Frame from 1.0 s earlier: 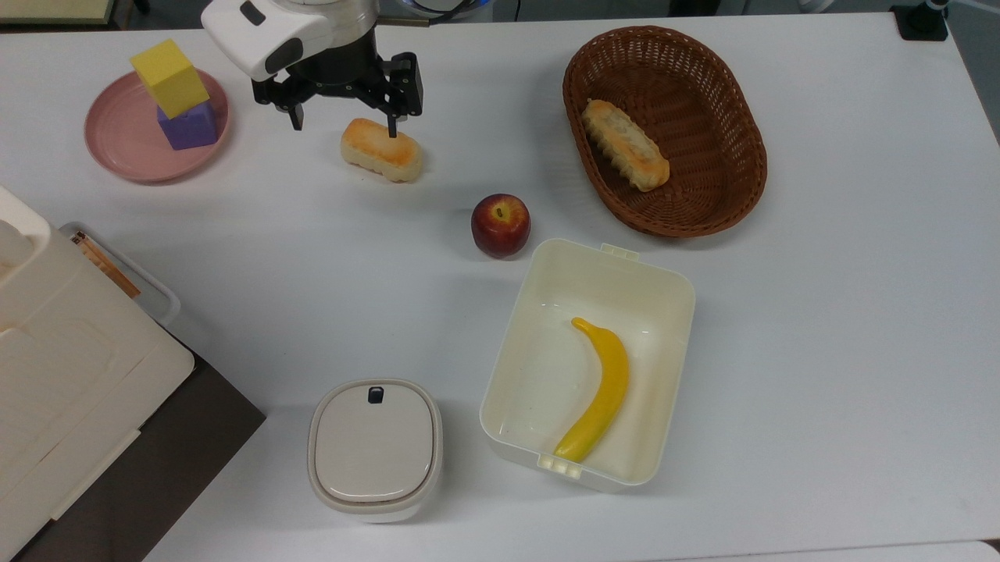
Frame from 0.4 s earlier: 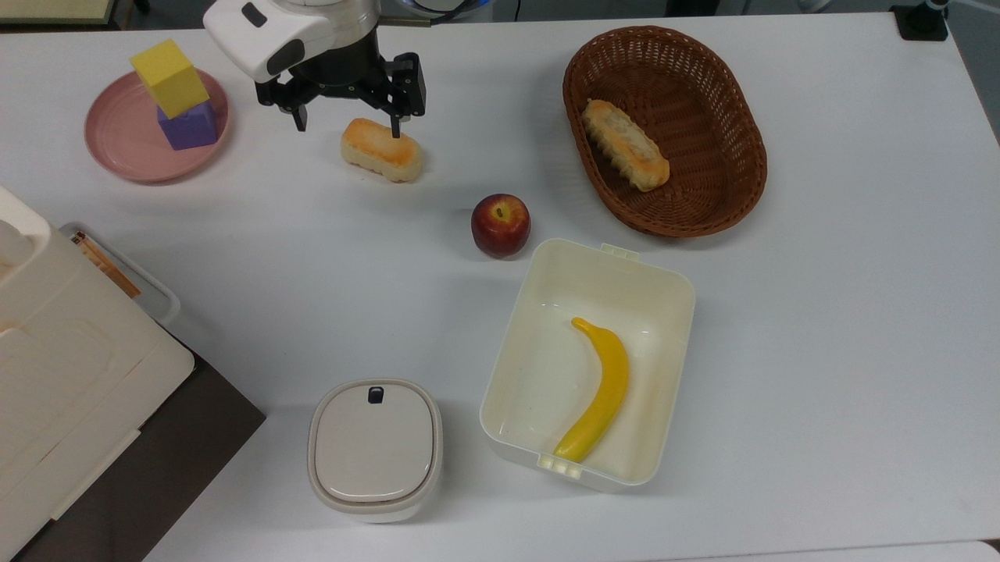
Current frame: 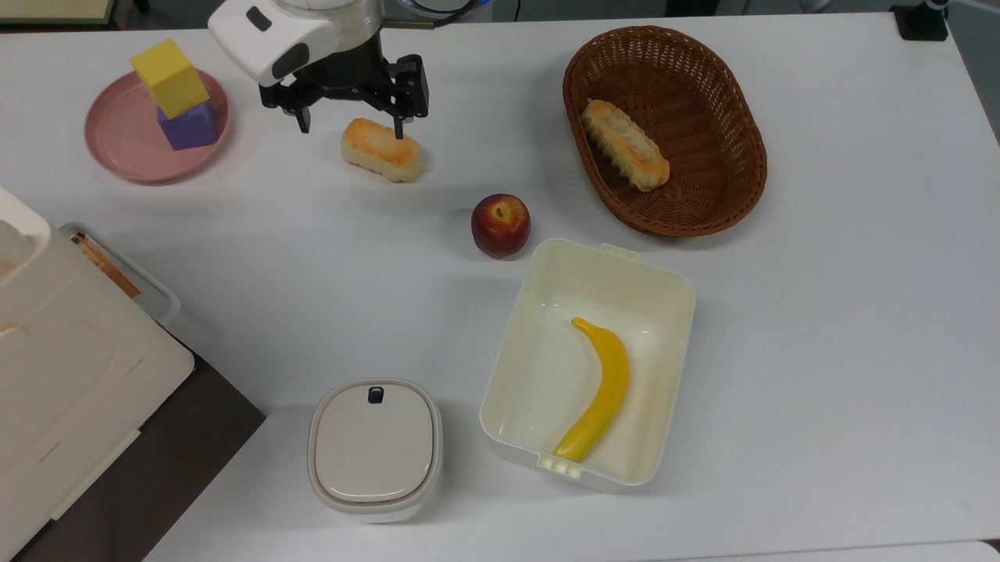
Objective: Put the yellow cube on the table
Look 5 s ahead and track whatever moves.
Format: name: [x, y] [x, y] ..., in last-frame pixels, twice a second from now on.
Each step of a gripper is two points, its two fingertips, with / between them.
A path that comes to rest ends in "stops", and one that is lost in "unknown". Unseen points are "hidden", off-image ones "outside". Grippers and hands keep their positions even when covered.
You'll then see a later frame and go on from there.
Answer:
gripper: [309, 125]/[394, 130] [317, 131]/[402, 133] [329, 133]/[412, 128] [330, 129]/[412, 119] [244, 63]/[330, 57] [151, 30]/[231, 18] [110, 41]/[181, 23] [120, 69]/[186, 51] [131, 84]/[196, 64] [142, 83]/[184, 70] [144, 86]/[184, 73]

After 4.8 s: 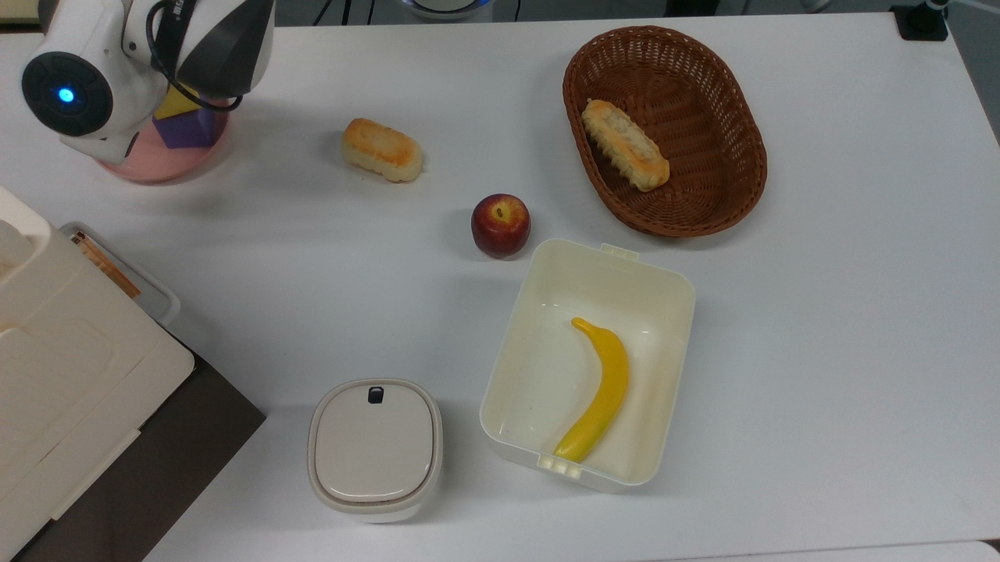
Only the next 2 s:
yellow cube: [166, 81] [186, 97] [273, 149] [385, 217] [432, 235]
gripper: [142, 83]/[181, 71] [157, 94]/[199, 79] [240, 137]/[286, 124] [325, 182]/[384, 170] [326, 160]/[403, 147]

